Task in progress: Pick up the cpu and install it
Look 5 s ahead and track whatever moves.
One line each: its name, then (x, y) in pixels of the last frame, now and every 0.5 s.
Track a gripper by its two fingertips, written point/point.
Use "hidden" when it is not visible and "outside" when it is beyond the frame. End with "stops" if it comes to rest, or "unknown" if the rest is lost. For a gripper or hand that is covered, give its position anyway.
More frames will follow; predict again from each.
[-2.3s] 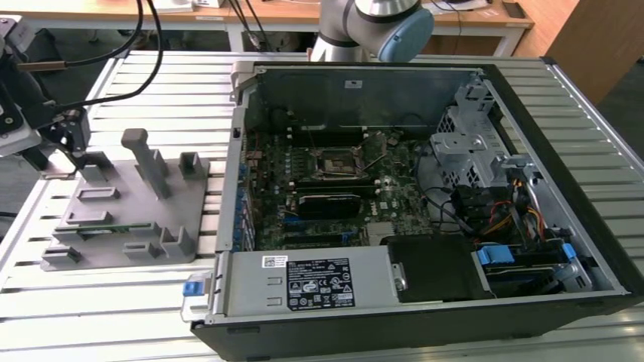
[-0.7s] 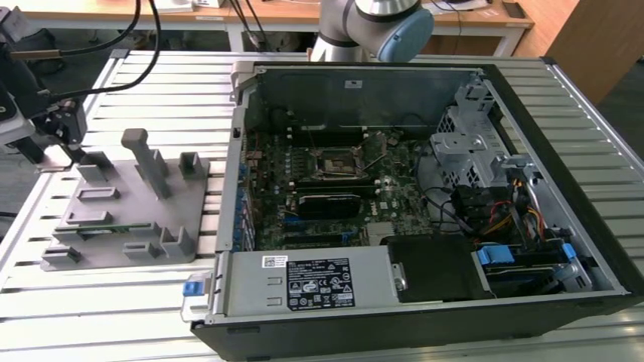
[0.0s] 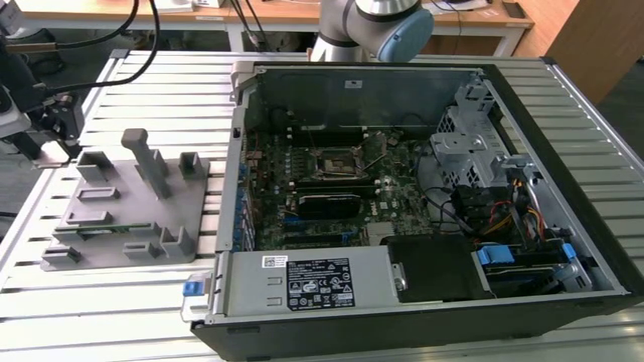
square silver CPU: (52, 154) (50, 151) (47, 147) (43, 144) (40, 140) (37, 136) (33, 131) (30, 126) (26, 121) (22, 115) (19, 110)
gripper: (79, 159)/(45, 160) (77, 157)/(43, 158) (75, 153)/(40, 154) (73, 150)/(37, 150) (71, 146)/(35, 147) (68, 142)/(31, 143) (64, 137)/(27, 138) (61, 132)/(24, 133) (57, 127)/(20, 128) (54, 122)/(16, 122) (51, 117)/(12, 117)

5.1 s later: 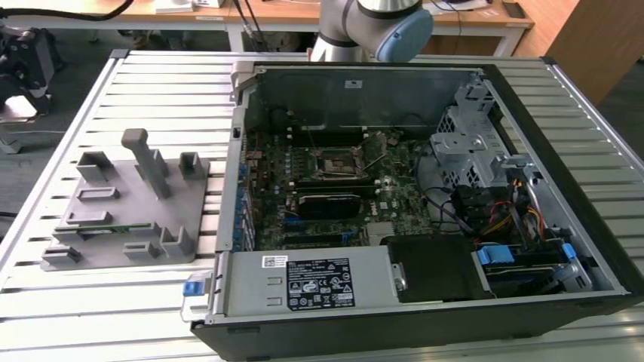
square silver CPU: (18, 109) (14, 104) (11, 99) (12, 98) (18, 98) (24, 98) (29, 98) (36, 97) (42, 97) (49, 97) (55, 96)
gripper: (50, 116)/(11, 116) (47, 110)/(7, 111) (43, 106)/(3, 106) (46, 105)/(5, 105) (51, 105)/(10, 105) (57, 105)/(17, 105) (63, 104)/(23, 105) (68, 104)/(28, 104) (74, 104)/(34, 104) (79, 104)/(40, 104) (85, 103)/(46, 104)

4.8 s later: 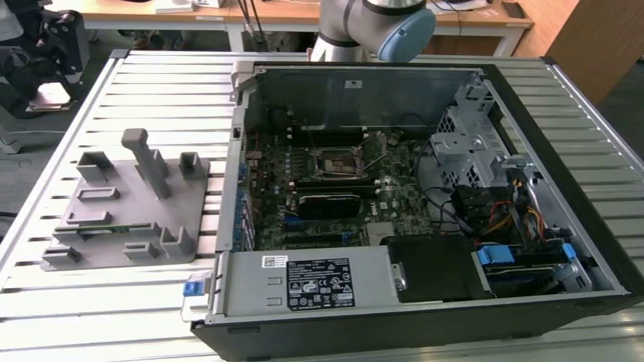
square silver CPU: (52, 97) (58, 96) (64, 96) (70, 96) (77, 95) (84, 95) (90, 95) (95, 95) (99, 95) (103, 95) (107, 95)
gripper: (83, 104)/(44, 104) (89, 103)/(50, 104) (94, 103)/(56, 103) (100, 103)/(61, 103) (106, 103)/(67, 103) (112, 102)/(73, 103) (118, 102)/(79, 102) (124, 102)/(86, 102) (129, 102)/(91, 102) (131, 102)/(93, 102) (135, 102)/(97, 102)

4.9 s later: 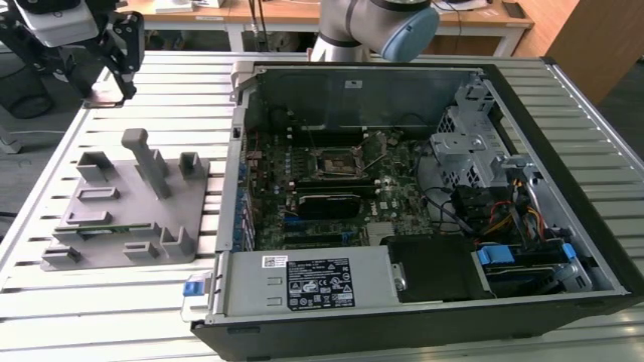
square silver CPU: (106, 95) (113, 95) (118, 95) (126, 95) (132, 95) (139, 95) (146, 95) (152, 95) (159, 95) (165, 95) (172, 95)
gripper: (134, 102)/(96, 102) (139, 102)/(102, 102) (145, 102)/(108, 102) (151, 102)/(114, 102) (157, 102)/(120, 102) (163, 102)/(127, 102) (170, 102)/(133, 102) (177, 102)/(140, 102) (183, 102)/(146, 102) (189, 102)/(153, 102) (196, 102)/(160, 102)

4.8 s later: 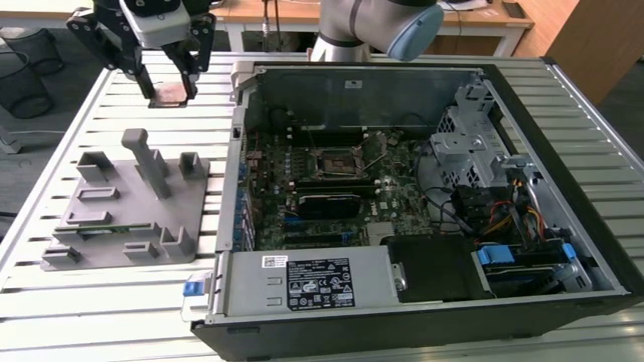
square silver CPU: (169, 95) (176, 95) (183, 95) (191, 95) (198, 95) (206, 95) (213, 95) (221, 95) (228, 94) (233, 94) (237, 91)
gripper: (193, 102)/(157, 102) (200, 102)/(164, 102) (206, 102)/(171, 102) (213, 102)/(178, 102) (221, 102)/(185, 102) (228, 102)/(193, 102) (236, 102)/(201, 102) (243, 102)/(208, 102) (249, 102)/(215, 102) (255, 102)/(220, 101) (258, 99)/(224, 99)

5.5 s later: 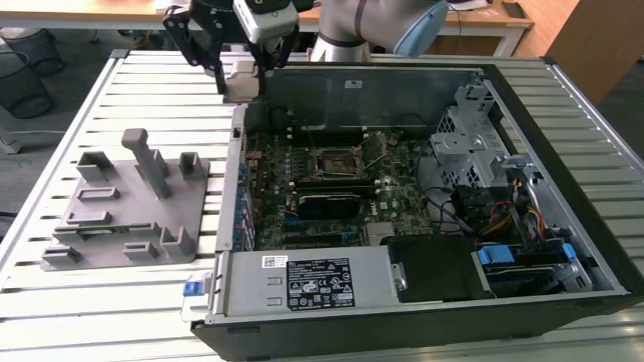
square silver CPU: (241, 89) (247, 89) (252, 87) (257, 86) (261, 85) (266, 84) (270, 82) (274, 81) (278, 80) (281, 80) (285, 79)
gripper: (262, 98)/(228, 97) (267, 97)/(233, 96) (272, 96)/(238, 95) (276, 95)/(243, 94) (280, 93)/(247, 93) (284, 92)/(251, 91) (288, 91)/(256, 90) (293, 90)/(260, 89) (297, 89)/(265, 88) stops

